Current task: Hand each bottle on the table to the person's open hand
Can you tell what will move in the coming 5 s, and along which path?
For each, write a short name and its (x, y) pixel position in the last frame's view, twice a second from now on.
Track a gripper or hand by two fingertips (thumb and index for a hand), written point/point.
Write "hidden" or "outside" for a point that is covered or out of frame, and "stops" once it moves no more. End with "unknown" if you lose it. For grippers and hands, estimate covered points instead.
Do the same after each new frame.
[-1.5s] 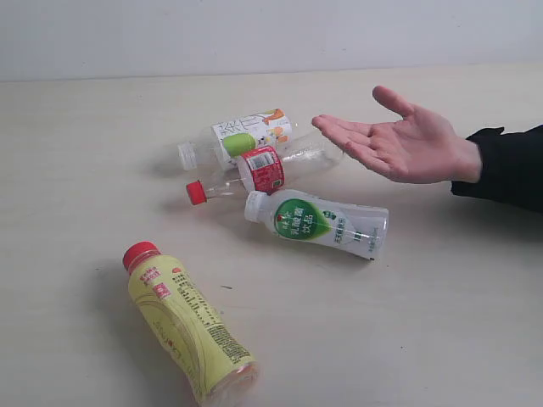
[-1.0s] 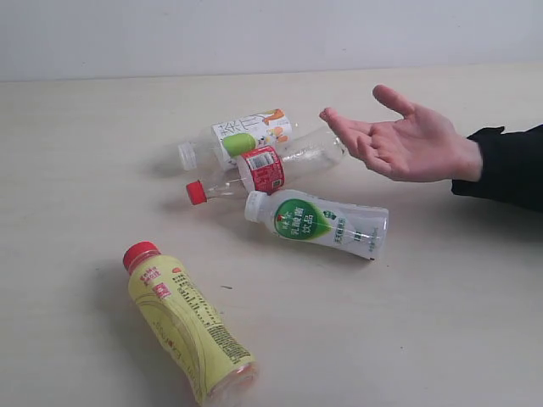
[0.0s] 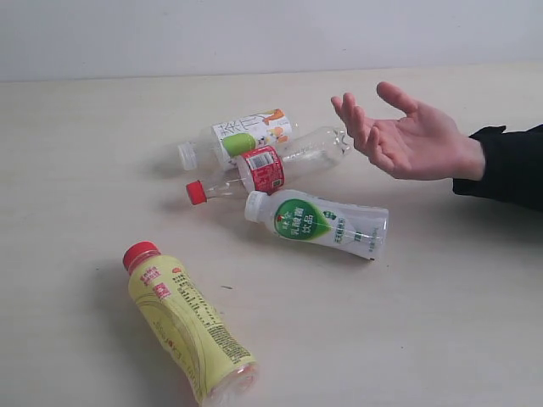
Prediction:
yellow bottle with red cap: (190, 326) (190, 326) (190, 326) (188, 326) (185, 326) (182, 326) (187, 320) (194, 314) (196, 311) (194, 311) (185, 235)
person's hand: (381, 86)/(334, 99) (381, 86)/(334, 100) (380, 86)/(334, 101) (380, 87)/(333, 103) (379, 89)/(332, 106) (379, 90)/(331, 110) stops
robot's right gripper: outside outside outside (479, 124)/(480, 124) (249, 219)/(268, 194) (171, 318)/(215, 265) (163, 320)/(211, 267) (162, 343)/(209, 281) (176, 360)/(217, 297) (183, 353)/(213, 305) (163, 300)/(197, 250)

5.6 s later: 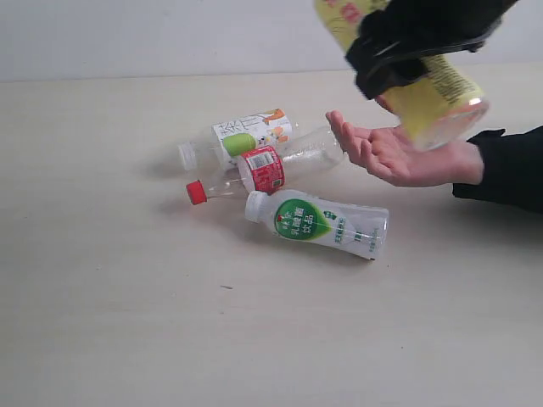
yellow bottle with red cap: (400, 64) (458, 106) (418, 142) (408, 143) (399, 144) (393, 145) (398, 143) (429, 134) hidden hidden hidden
person's hand: (378, 95)/(333, 113) (377, 92)/(333, 113) (365, 121)/(333, 125) (371, 120)/(334, 123) (378, 119)/(335, 120) (383, 118)/(336, 118) (390, 114)/(339, 115) (413, 97)/(357, 100) outside outside outside
robot's right gripper: (359, 89)/(409, 59) (421, 128)/(470, 114) (385, 164)/(428, 153) (363, 163)/(403, 155) (362, 164)/(404, 155) (356, 147)/(405, 136) (362, 6)/(366, 6) (283, 53)/(284, 53) (292, 192)/(292, 191) (307, 234)/(307, 233) (353, 322)/(354, 322)

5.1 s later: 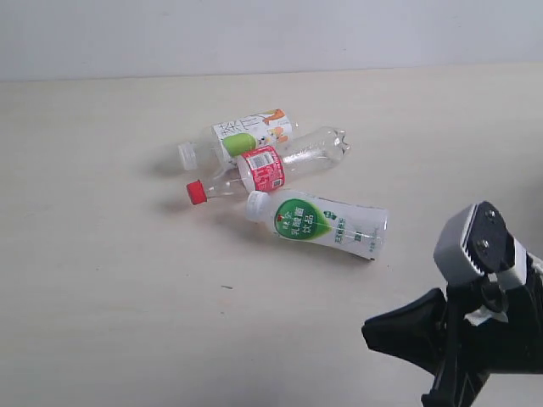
person's hand: outside outside (490, 0)/(424, 0) (384, 60)/(320, 96) (371, 82)/(311, 119) (374, 80)/(315, 114) (376, 81)/(320, 113) (378, 82)/(326, 110) (378, 84)/(324, 109) (377, 85)/(318, 111) (376, 86)/(317, 111)
robot's right gripper: (367, 347)/(367, 347) (380, 365)/(380, 365) (380, 365)/(380, 365) (359, 370)/(359, 369) (323, 215)/(331, 208) (391, 100)/(416, 90) (403, 169)/(445, 143) (330, 233)/(343, 180) (321, 243)/(331, 190) (315, 250)/(324, 199) (315, 261)/(325, 211)

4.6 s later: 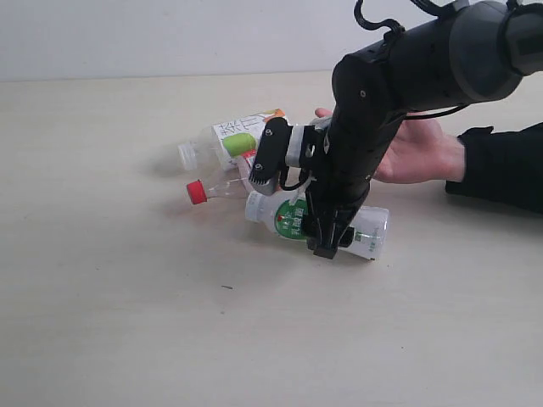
white bottle with green label: (319, 223) (318, 228) (323, 237) (347, 206) (407, 144) (423, 122) (401, 128) (396, 130) (395, 130) (391, 131) (390, 131)
person's hand: (377, 85)/(317, 111) (376, 86)/(317, 112) (377, 86)/(321, 110) (381, 86)/(330, 102) (384, 88)/(336, 94) (386, 91)/(337, 97) (384, 94)/(331, 104) (384, 94)/(330, 104) (384, 92)/(332, 102) (384, 92)/(334, 102) (389, 87)/(341, 98)
robot's right gripper: (314, 250)/(324, 198) (315, 263)/(326, 213) (327, 271)/(336, 231) (347, 264)/(365, 224) (373, 171)/(414, 142) (404, 149)/(448, 134) (369, 152)/(407, 140) (368, 152)/(407, 140) (367, 152)/(407, 140) (360, 151)/(407, 137) (374, 84)/(410, 70)

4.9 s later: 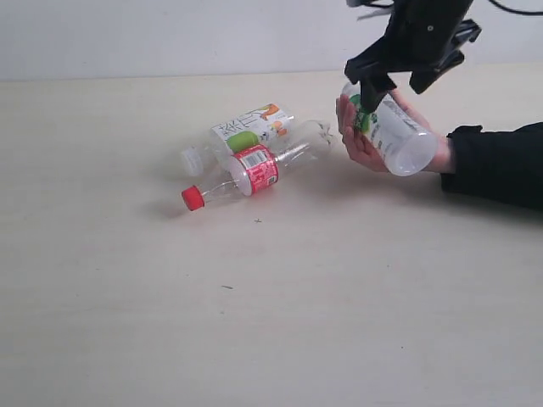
person's hand: (389, 87)/(341, 98) outside outside outside outside outside (425, 42)/(372, 74) (384, 80)/(331, 116) (380, 90)/(322, 133) stops
robot's right gripper: (366, 108)/(413, 90) (348, 81)/(348, 81) (331, 164)/(331, 164) (372, 172)/(372, 171) (452, 169)/(452, 168) (519, 260)/(519, 259) stops

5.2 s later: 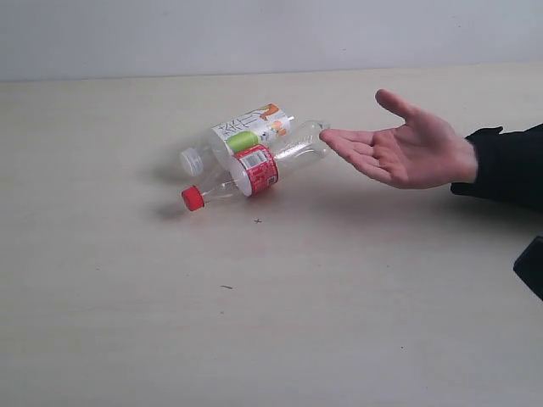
clear cola bottle with red label: (263, 165) (263, 165) (263, 165) (263, 165) (263, 165) (265, 166) (267, 168) (270, 170) (277, 174) (282, 177) (284, 170)
person's hand: (379, 92)/(324, 131) (379, 93)/(324, 131) (380, 94)/(325, 129) (380, 95)/(326, 128) (378, 98)/(329, 123) (378, 95)/(338, 113) (379, 93)/(337, 113) (378, 94)/(330, 121) (378, 96)/(329, 123) (378, 97)/(331, 123) (378, 97)/(335, 121)
robot's left gripper: outside (175, 100)/(175, 100) (271, 120)/(278, 129) (263, 133)/(290, 157) (258, 137)/(283, 165) (260, 155)/(283, 183) (258, 158)/(284, 192) (258, 165)/(284, 200) (265, 169)/(293, 205) (266, 191)/(294, 225) (269, 187)/(296, 215)

